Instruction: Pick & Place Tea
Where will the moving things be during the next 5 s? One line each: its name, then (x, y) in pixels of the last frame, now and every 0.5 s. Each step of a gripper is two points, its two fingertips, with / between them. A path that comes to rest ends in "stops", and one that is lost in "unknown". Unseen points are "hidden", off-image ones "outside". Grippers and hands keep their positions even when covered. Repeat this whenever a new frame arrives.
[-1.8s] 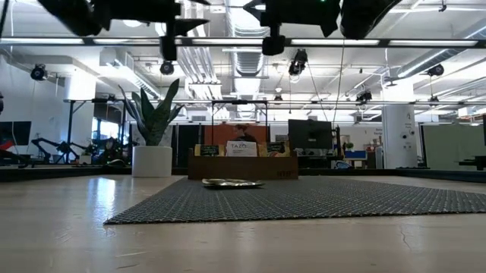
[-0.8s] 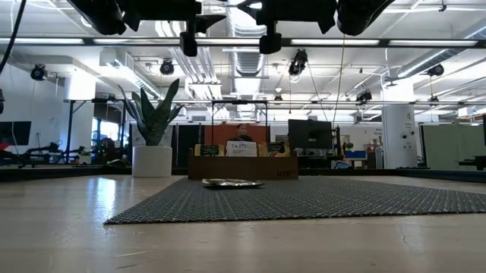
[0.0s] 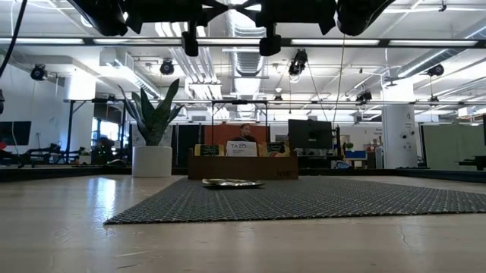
yellow-green tea packet: hidden (229, 5) (218, 57) (221, 84) (235, 69) (236, 66) (241, 63) (241, 63) (240, 62) (214, 31) (204, 17)
robot's left gripper: (227, 8)/(227, 8) (219, 3)/(219, 3) (197, 53)/(197, 53) (217, 74)/(217, 74) (230, 55)/(230, 55) (227, 56)/(227, 56) (233, 51)/(233, 51) (233, 52)/(233, 51) (217, 34)/(219, 28) (189, 16)/(192, 4) (175, 24)/(177, 12)
robot's right gripper: (236, 9)/(236, 9) (233, 26)/(234, 32) (251, 23)/(252, 28) (237, 46)/(237, 50) (234, 47)/(235, 50) (236, 46)/(236, 50) (237, 49)/(237, 51) (242, 54)/(242, 54) (241, 54)/(241, 54) (218, 24)/(218, 24) (210, 13)/(210, 13)

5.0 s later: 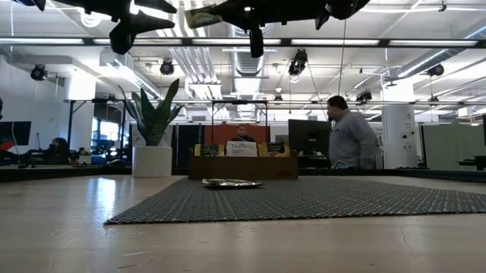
yellow-green tea packet: (204, 17) (204, 17) (204, 14) (203, 15) (200, 25) (198, 39) (204, 44) (209, 48) (214, 51) stops
robot's left gripper: (175, 24)/(177, 12) (190, 21)/(193, 9) (193, 18)/(194, 12) (196, 16)/(196, 16) (190, 32)/(190, 32) (189, 42)/(189, 42) (203, 59)/(203, 59) (204, 56)/(204, 56) stops
robot's right gripper: (210, 13)/(210, 13) (209, 9)/(209, 9) (209, 10)/(209, 10) (209, 10)/(209, 10) (217, 20)/(218, 28) (232, 27)/(233, 34) (234, 42)/(233, 46) (231, 40)/(230, 44) (227, 46)/(226, 49) (225, 45)/(224, 47) (221, 42)/(221, 42)

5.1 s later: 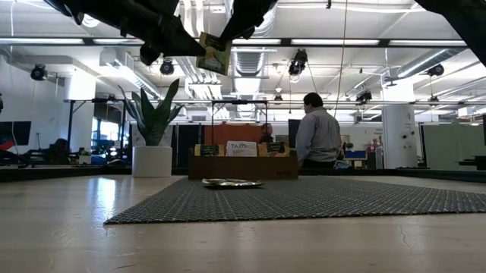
yellow-green tea packet: (213, 54) (197, 101) (181, 180) (181, 180) (182, 180) (190, 179) (192, 180) (181, 180) (186, 180) (193, 180) (190, 178)
green foil tea packet: (234, 183) (234, 183) (234, 183) (234, 183) (234, 183) (234, 183) (231, 183) (217, 183) (227, 180) (239, 180) (236, 180)
green foil tea packet: (228, 185) (228, 185) (228, 185) (228, 185) (228, 185) (228, 185) (225, 185) (212, 185) (209, 184) (205, 184) (190, 185)
wooden tea organizer box: (243, 165) (243, 165) (243, 165) (243, 165) (243, 165) (243, 165) (241, 165) (231, 165) (229, 165) (237, 165) (242, 165)
grey woven placemat: (292, 198) (292, 198) (292, 198) (292, 198) (292, 198) (292, 198) (289, 198) (271, 201) (262, 202) (252, 207) (249, 215)
robot's left gripper: (205, 53)/(205, 53) (193, 61)/(196, 59) (162, 97)/(167, 95) (168, 148)/(171, 149) (166, 180)/(169, 181) (175, 179)/(180, 177) (180, 176)/(185, 173) (181, 174)/(187, 171) (169, 182)/(174, 179) (169, 194)/(175, 192) (181, 185)/(188, 182)
robot's right gripper: (221, 42)/(221, 42) (222, 43)/(222, 43) (224, 75)/(224, 75) (232, 119)/(232, 119) (217, 138)/(217, 138) (215, 153)/(220, 158) (221, 166)/(229, 172) (207, 173)/(214, 181) (203, 173)/(212, 181) (212, 179)/(221, 187) (198, 163)/(206, 172)

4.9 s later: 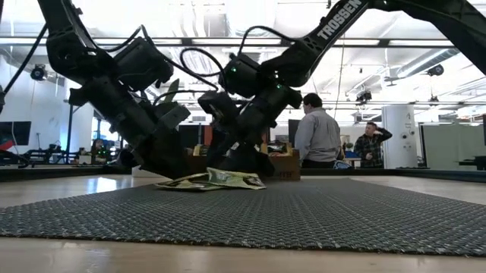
yellow-green tea packet: (190, 179) (190, 173) (190, 156) (193, 106) (192, 95) (191, 91) (188, 84) (187, 81) (187, 80) (192, 73) (198, 66)
robot's left gripper: (180, 186)/(187, 183) (182, 184)/(188, 180) (187, 150)/(193, 144) (170, 93)/(175, 91) (180, 73)/(184, 77) (180, 74)/(185, 80) (181, 78)/(185, 83) (184, 87)/(189, 91) (187, 87)/(188, 87) (175, 99)/(176, 99) (191, 84)/(191, 84)
robot's right gripper: (202, 168)/(211, 178) (201, 165)/(204, 169) (202, 147)/(202, 147) (203, 94)/(203, 94) (204, 87)/(204, 87) (201, 84)/(201, 84) (198, 78)/(198, 78) (198, 76)/(198, 76) (198, 76)/(198, 76) (207, 82)/(213, 91) (232, 66)/(232, 71)

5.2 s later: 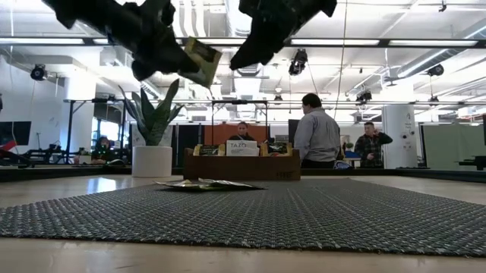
yellow-green tea packet: (200, 63) (207, 76) (220, 71) (223, 61) (223, 62) (220, 79) (215, 107) (212, 128) (209, 148) (212, 152) (216, 158)
robot's left gripper: (197, 72)/(197, 72) (203, 88)/(203, 88) (218, 79)/(218, 78) (222, 70)/(222, 69) (222, 71)/(222, 70) (216, 82)/(219, 77) (178, 77)/(183, 72) (152, 75)/(158, 70) (149, 82)/(155, 77) stops
robot's right gripper: (232, 64)/(231, 68) (227, 52)/(226, 54) (228, 52)/(227, 55) (228, 55)/(227, 57) (227, 57)/(227, 57) (228, 59)/(228, 59) (218, 93)/(218, 93) (209, 124)/(209, 124) (210, 140)/(210, 140) (214, 148)/(214, 148) (216, 150)/(217, 151)

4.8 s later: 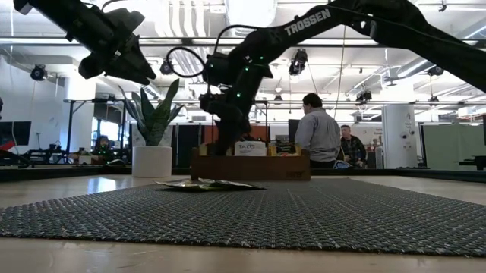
robot's left gripper: (149, 82)/(155, 77) (149, 82)/(155, 77) (149, 83)/(155, 77) (153, 79)/(158, 72) (158, 63)/(163, 54) (157, 62)/(162, 52) (149, 80)/(154, 70) (148, 106)/(150, 98) (159, 132)/(159, 127) (189, 152)/(185, 155) (208, 162)/(207, 166)
robot's right gripper: (219, 155)/(219, 155) (218, 148)/(221, 149) (217, 118)/(220, 121) (214, 90)/(216, 95) (207, 58)/(210, 62) (213, 47)/(215, 53) (246, 94)/(248, 99) (258, 119)/(261, 123) (259, 150)/(260, 151) (261, 174)/(257, 170) (261, 184)/(263, 182)

